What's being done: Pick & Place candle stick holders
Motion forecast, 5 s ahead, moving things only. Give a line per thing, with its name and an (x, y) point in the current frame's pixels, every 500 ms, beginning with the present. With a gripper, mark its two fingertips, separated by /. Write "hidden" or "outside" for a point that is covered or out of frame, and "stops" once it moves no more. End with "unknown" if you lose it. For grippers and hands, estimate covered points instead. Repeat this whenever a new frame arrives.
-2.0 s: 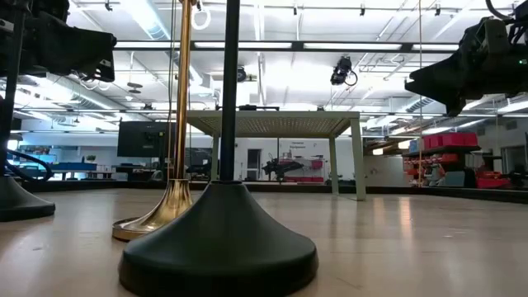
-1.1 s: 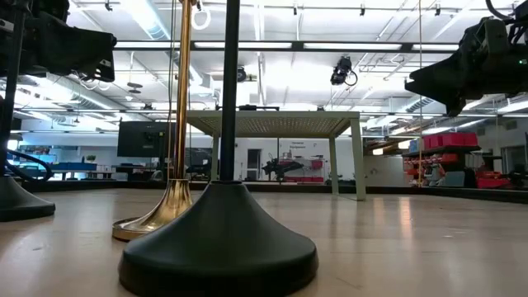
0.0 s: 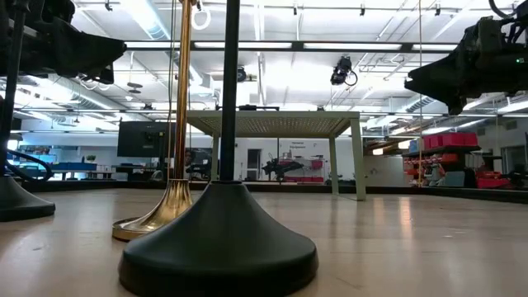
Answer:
black candlestick holder: (12, 109) (12, 109) (12, 109) (12, 109) (12, 109) (12, 109) (12, 109) (16, 107) (107, 89) (178, 46) (225, 34)
robot's left gripper: (126, 49)/(124, 48) (120, 21)/(117, 19) (108, 30)/(70, 6) (62, 60)/(10, 26) (50, 61)/outside (56, 48)/outside (51, 48)/outside (40, 41)/(38, 40) (129, 29)/(129, 28) outside (230, 4)/(230, 4)

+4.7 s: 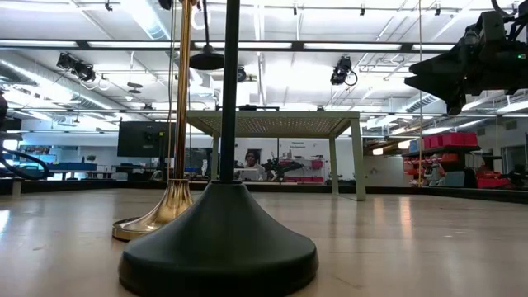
black candlestick holder: (206, 29) (237, 38) (260, 46) (266, 56) (271, 68) (275, 78) stops
robot's left gripper: outside (246, 12)/(246, 12) (264, 28)/(264, 28) (271, 40)/(271, 40) (274, 62)/(274, 62) (278, 69)/(278, 69) (280, 70)/(280, 70) (282, 77)/(282, 76) (276, 83)/(281, 78) (259, 75)/(262, 68) (201, 22)/(190, 3)

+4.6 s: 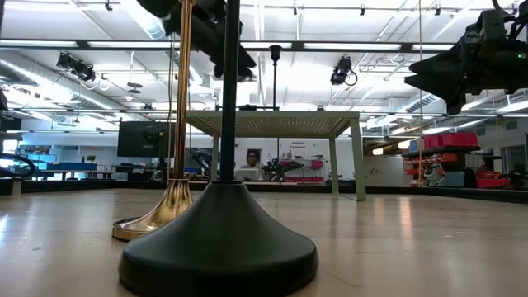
robot's left gripper: (251, 72)/(252, 64) (186, 2)/outside outside outside outside outside outside outside outside outside outside

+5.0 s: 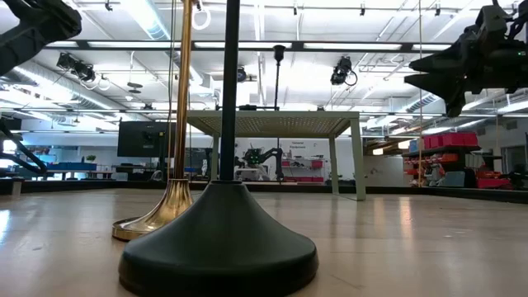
gold candlestick holder: hidden hidden hidden hidden hidden hidden hidden hidden hidden (90, 62) (118, 42)
robot's left gripper: outside outside outside outside outside outside outside outside outside (65, 68)/(65, 67) (128, 12)/(128, 12)

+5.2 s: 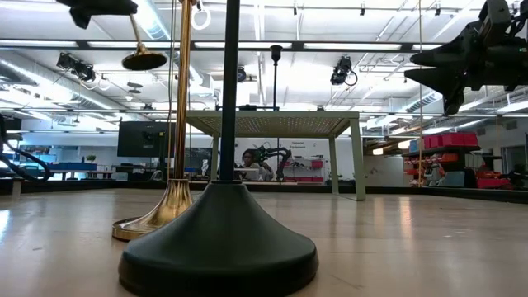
gold candlestick holder: (136, 28) (166, 31) (189, 49) (224, 42) (256, 58) (269, 68) (275, 74) (275, 76) (271, 78) (268, 79) (267, 79)
robot's left gripper: (139, 9)/(139, 9) (170, 22)/(170, 22) (197, 45)/(197, 44) (229, 36)/(229, 36) (261, 53)/(261, 53) (277, 65)/(277, 65) (279, 72)/(279, 72) (278, 74)/(279, 73) (275, 75)/(276, 73) (270, 55)/(270, 53) (243, 57)/(243, 56)

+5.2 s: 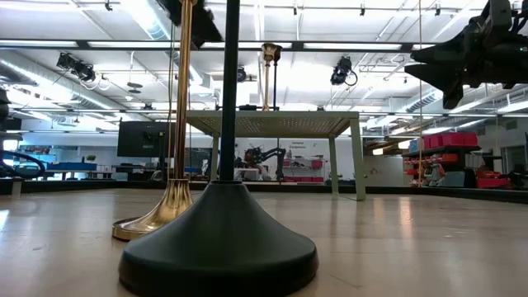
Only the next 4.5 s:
robot's left gripper: (216, 40)/(214, 38) (136, 9)/(131, 4) (35, 9)/(24, 2) outside outside outside outside outside outside outside

